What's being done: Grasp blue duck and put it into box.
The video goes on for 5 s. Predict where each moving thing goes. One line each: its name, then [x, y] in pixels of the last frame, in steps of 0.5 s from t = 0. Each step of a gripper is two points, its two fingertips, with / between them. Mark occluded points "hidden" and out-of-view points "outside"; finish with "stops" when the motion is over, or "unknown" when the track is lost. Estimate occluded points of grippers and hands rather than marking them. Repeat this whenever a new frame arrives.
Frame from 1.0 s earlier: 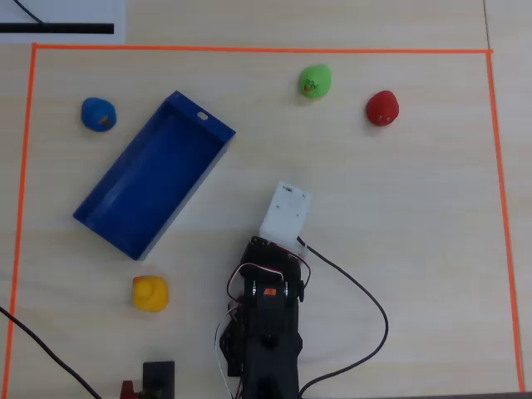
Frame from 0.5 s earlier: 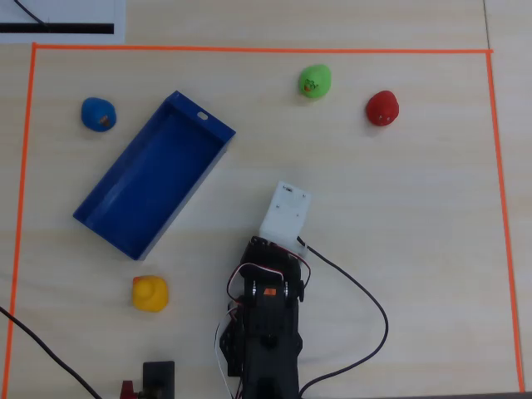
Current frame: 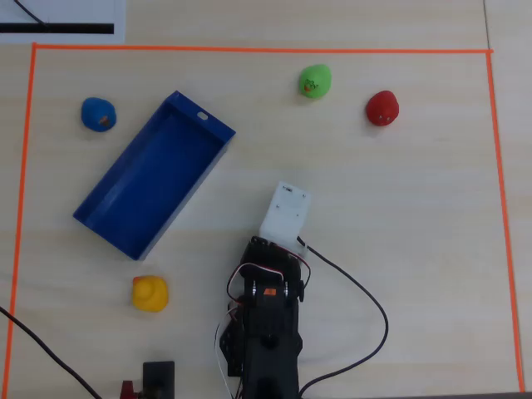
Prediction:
gripper: [269, 246]/[269, 246] [269, 246]/[269, 246] [269, 246]/[269, 245] [267, 204]/[236, 193] [176, 142]/[135, 146] [103, 124]/[60, 134] [89, 107]/[49, 117] [106, 97]/[67, 105] [115, 113]/[79, 120] [107, 106]/[72, 111] [111, 113]/[104, 115]

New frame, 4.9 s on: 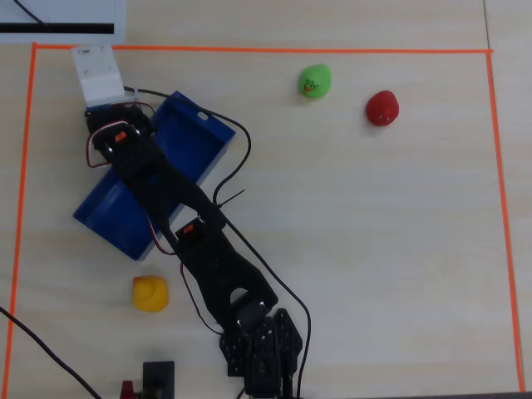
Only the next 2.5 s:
blue duck: [101, 114] [102, 102] hidden hidden [157, 198] [157, 198]
gripper: [111, 113]/[103, 114] [113, 89]/[106, 88] [157, 153]/[151, 152] [185, 173]/[146, 166] [255, 166]/[252, 165] [264, 227]/[264, 227]

